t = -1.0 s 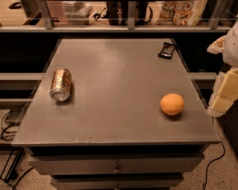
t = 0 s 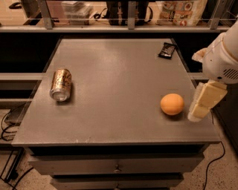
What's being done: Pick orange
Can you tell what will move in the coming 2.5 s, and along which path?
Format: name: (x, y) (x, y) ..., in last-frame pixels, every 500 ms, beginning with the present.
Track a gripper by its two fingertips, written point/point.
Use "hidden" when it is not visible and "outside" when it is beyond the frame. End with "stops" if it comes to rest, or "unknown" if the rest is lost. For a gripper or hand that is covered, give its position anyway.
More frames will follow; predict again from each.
orange: (172, 104) (172, 104) (172, 104) (172, 103) (172, 100) (172, 98)
robot gripper: (193, 118)/(193, 57) (185, 121)/(186, 66) (176, 124)/(178, 76) (169, 122)/(171, 85) (169, 114)/(170, 87) (168, 109)/(170, 88)

